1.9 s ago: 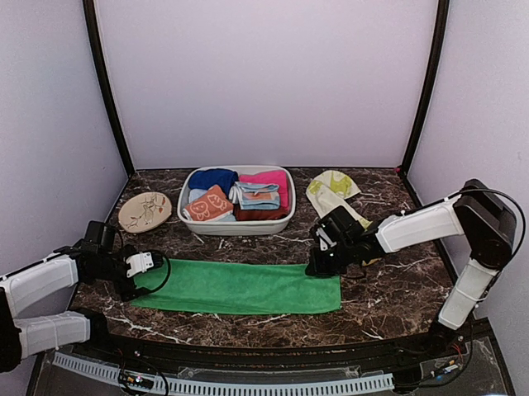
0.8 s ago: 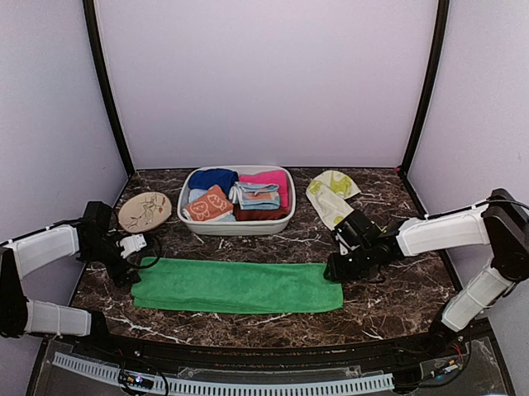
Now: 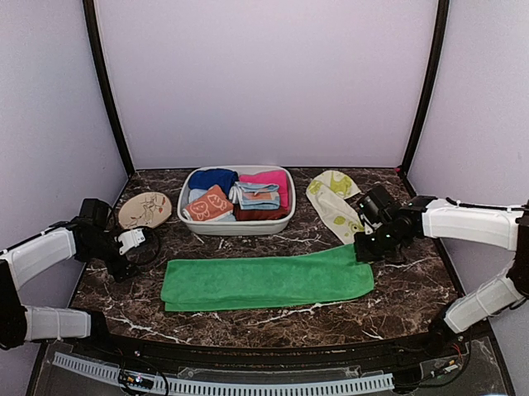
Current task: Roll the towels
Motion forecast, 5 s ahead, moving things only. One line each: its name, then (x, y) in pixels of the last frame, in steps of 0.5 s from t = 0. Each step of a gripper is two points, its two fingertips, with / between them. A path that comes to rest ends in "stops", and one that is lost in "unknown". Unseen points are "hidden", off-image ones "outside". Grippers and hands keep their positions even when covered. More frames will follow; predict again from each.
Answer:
green towel: (268, 280) (281, 277) (255, 280) (245, 281) (242, 281) stops
robot's left gripper: (128, 245)/(140, 273) (128, 246)/(140, 275) (128, 246)/(139, 275) (127, 245)/(138, 274) (127, 245)/(138, 274) (127, 244)/(138, 273) (143, 235)/(152, 263) (160, 237)/(167, 262) (178, 244)/(183, 264) (192, 259)/(198, 276) (197, 266)/(199, 270)
robot's right gripper: (361, 255)/(361, 255) (352, 230)/(352, 230) (259, 256)/(260, 256) (225, 257)/(225, 257) (203, 267)/(209, 267) (193, 262)/(206, 264) (248, 272)/(259, 272) (215, 297)/(225, 294) (249, 263)/(257, 261) (260, 267)/(270, 264) (262, 265)/(272, 263)

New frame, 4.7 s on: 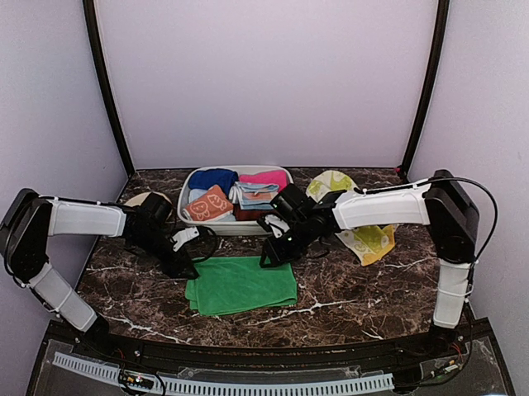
green towel: (241, 284) (241, 283) (241, 282) (241, 282) (245, 283) (255, 284) (258, 284) (258, 283) (272, 281) (274, 282) (269, 278)
robot's left gripper: (193, 265)/(198, 276) (199, 264)/(199, 264) (195, 258)/(197, 262) (188, 230)/(196, 252) (209, 278)/(207, 300) (214, 251)/(214, 276) (203, 237)/(203, 265) (198, 240)/(201, 264) (229, 237)/(229, 264) (264, 276)/(258, 302) (259, 303)/(251, 324)
robot's right gripper: (261, 266)/(271, 263) (263, 267)/(272, 264) (268, 276)/(277, 273) (257, 259)/(265, 257) (275, 275)/(282, 273) (280, 304)/(286, 301) (267, 284)/(272, 281) (252, 272)/(255, 270) (276, 272)/(277, 272) (277, 262)/(283, 263) (280, 259)/(285, 260)

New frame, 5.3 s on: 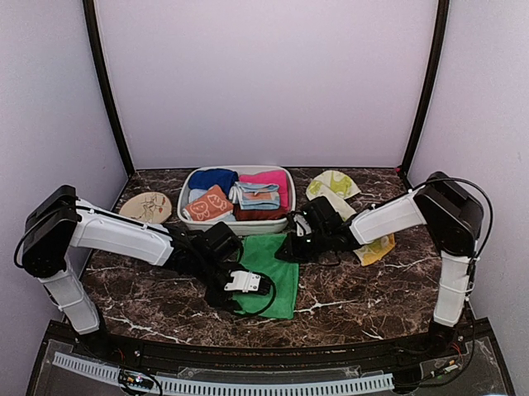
robot's left gripper: (245, 287)/(239, 309) (229, 271)/(225, 299) (212, 271)/(210, 298) (211, 272)/(209, 298) (236, 272)/(230, 299) (249, 290)/(244, 310) (252, 293)/(250, 302) (252, 290)/(252, 292) (253, 289)/(253, 291) (252, 285)/(251, 292) (225, 260)/(225, 278)
robot's right gripper: (277, 255)/(282, 256) (284, 276)/(301, 265) (277, 331)/(284, 305) (279, 316)/(280, 313) (283, 299)/(283, 299) (285, 303)/(285, 303) (287, 300)/(287, 300) (290, 290)/(299, 280) (274, 321)/(276, 301) (276, 305)/(278, 293) (270, 292)/(271, 290)

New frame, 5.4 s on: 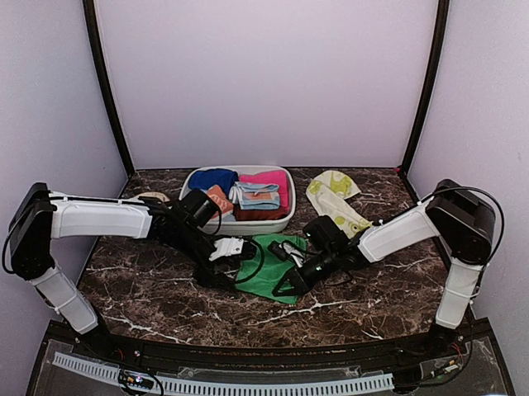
green towel: (272, 268) (278, 276) (277, 279) (268, 281) (255, 285) (256, 283) (256, 281) (256, 280) (256, 278) (255, 269) (254, 268)
robot's left gripper: (239, 267)/(234, 290) (254, 285)/(248, 305) (253, 295)/(253, 297) (242, 303)/(241, 305) (237, 310)/(236, 312) (238, 304)/(238, 306) (240, 303)/(240, 304) (239, 302)/(239, 303) (239, 301)/(238, 304) (221, 272)/(219, 292) (238, 282)/(231, 306)
robot's right gripper: (274, 295)/(275, 294) (276, 304)/(277, 304) (279, 295)/(283, 295) (297, 267)/(302, 267) (278, 261)/(283, 260) (299, 228)/(324, 213) (296, 299)/(302, 269) (277, 322)/(274, 302) (264, 307)/(264, 301) (265, 287)/(265, 286) (263, 286)/(263, 286)

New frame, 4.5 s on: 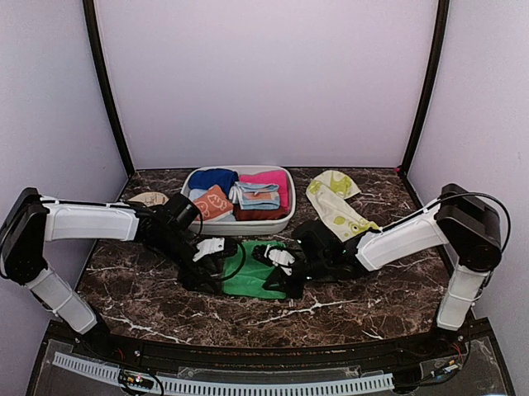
robot's left gripper: (221, 272)/(219, 292) (238, 282)/(231, 306) (245, 276)/(238, 298) (248, 277)/(247, 281) (243, 287)/(242, 289) (240, 290)/(240, 292) (241, 290)/(240, 293) (224, 276)/(220, 295) (230, 256)/(227, 278) (233, 242)/(232, 264) (247, 267)/(241, 288)
robot's right gripper: (265, 287)/(265, 286) (263, 286)/(263, 286) (265, 286)/(265, 285) (270, 281)/(274, 279) (294, 284)/(300, 269) (264, 317)/(263, 294) (257, 304)/(256, 288) (256, 290)/(258, 281) (258, 274)/(260, 272) stops

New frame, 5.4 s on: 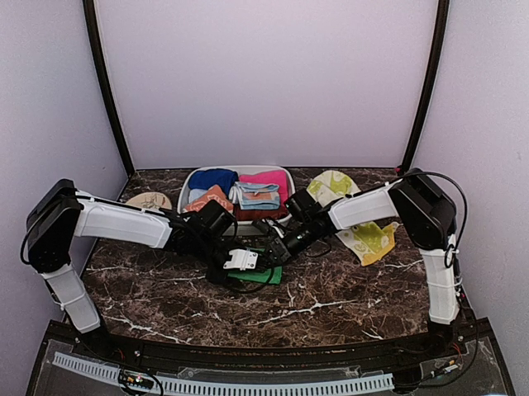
green towel: (253, 266) (253, 264) (250, 262) (245, 272) (244, 277) (243, 276) (240, 271) (238, 267) (241, 266) (247, 263) (250, 263)
robot's left gripper: (246, 263)/(241, 284) (248, 259)/(246, 271) (246, 262)/(245, 269) (241, 277)/(240, 282) (244, 279)/(243, 283) (242, 274)/(236, 291) (206, 256)/(206, 276) (211, 247)/(209, 275) (235, 262)/(227, 290) (242, 258)/(234, 285) (249, 261)/(248, 266)
robot's right gripper: (260, 269)/(261, 269) (264, 264)/(268, 263) (299, 233)/(324, 214) (275, 293)/(284, 254) (258, 306)/(253, 278) (252, 291)/(252, 269) (245, 284)/(247, 267) (242, 278)/(245, 268) (244, 275)/(247, 268) (248, 273)/(250, 267) (252, 273)/(254, 268)

